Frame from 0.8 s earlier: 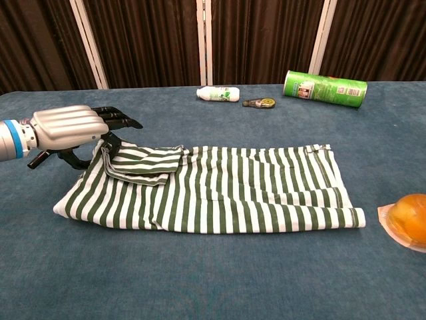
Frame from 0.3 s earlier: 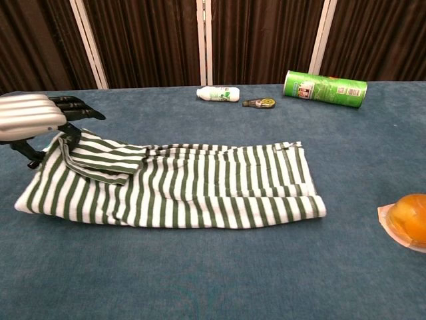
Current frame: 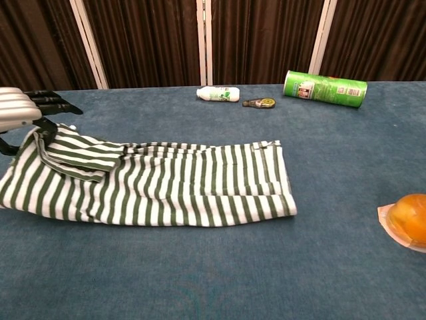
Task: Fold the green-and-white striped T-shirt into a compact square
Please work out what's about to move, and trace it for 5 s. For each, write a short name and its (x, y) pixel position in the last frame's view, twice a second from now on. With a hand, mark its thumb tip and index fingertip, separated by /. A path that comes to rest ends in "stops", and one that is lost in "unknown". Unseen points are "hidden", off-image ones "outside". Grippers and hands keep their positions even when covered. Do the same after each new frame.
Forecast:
green-and-white striped T-shirt: (141, 181) (100, 175) (107, 174) (118, 173) (130, 175) (136, 177) stops
five-fingered robot hand: (25, 151)/(46, 143) outside outside (87, 131)/(103, 123) (135, 143)/(149, 135) (161, 153)/(174, 144) (175, 160)/(187, 150) (187, 146)/(215, 93) (141, 133)/(177, 66) (96, 130)/(135, 63) (103, 154)/(144, 91)

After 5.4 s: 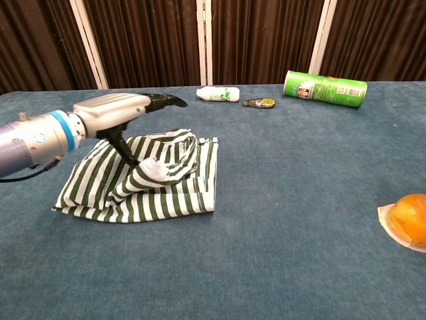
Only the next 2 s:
five-fingered robot hand: (144, 168)/(186, 105) (179, 197)/(221, 132) (183, 194)/(223, 126) (167, 155)/(202, 78) (93, 130)/(125, 53)

